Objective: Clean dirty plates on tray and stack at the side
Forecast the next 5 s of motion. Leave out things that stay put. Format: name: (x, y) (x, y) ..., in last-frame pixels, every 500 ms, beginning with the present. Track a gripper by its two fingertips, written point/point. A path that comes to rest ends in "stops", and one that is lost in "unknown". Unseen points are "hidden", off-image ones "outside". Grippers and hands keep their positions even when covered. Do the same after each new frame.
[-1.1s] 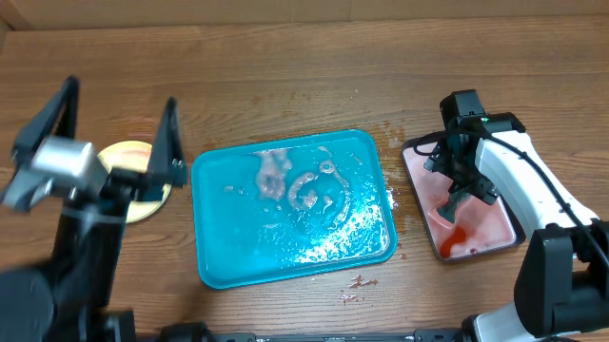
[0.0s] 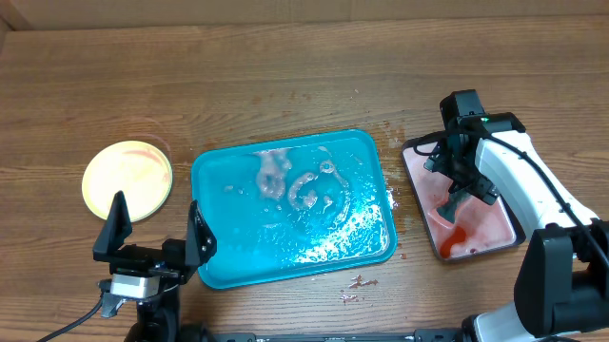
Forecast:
robot's left gripper: (123, 191)/(191, 200) (136, 188)/(194, 189) (165, 204)/(212, 198) stops
robot's right gripper: (444, 170)/(486, 193) (444, 170)/(486, 193) (444, 170)/(486, 193) (444, 170)/(486, 193) (444, 170)/(486, 193) (444, 170)/(486, 193) (448, 129)/(488, 158) (509, 99)/(552, 133) (588, 198)/outside (589, 257)/outside (539, 192)/(574, 200)

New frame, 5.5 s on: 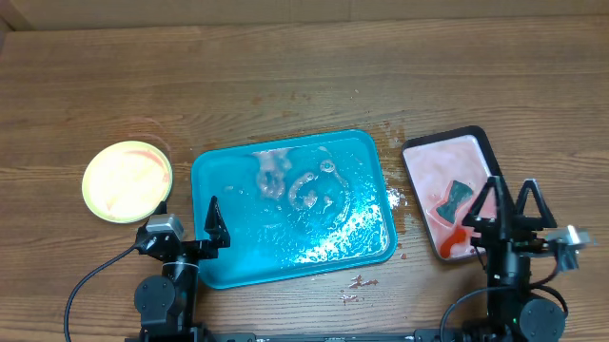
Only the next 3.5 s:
robot's right gripper: (491, 177)/(527, 181) (447, 186)/(494, 185) (441, 191)/(485, 192) stops

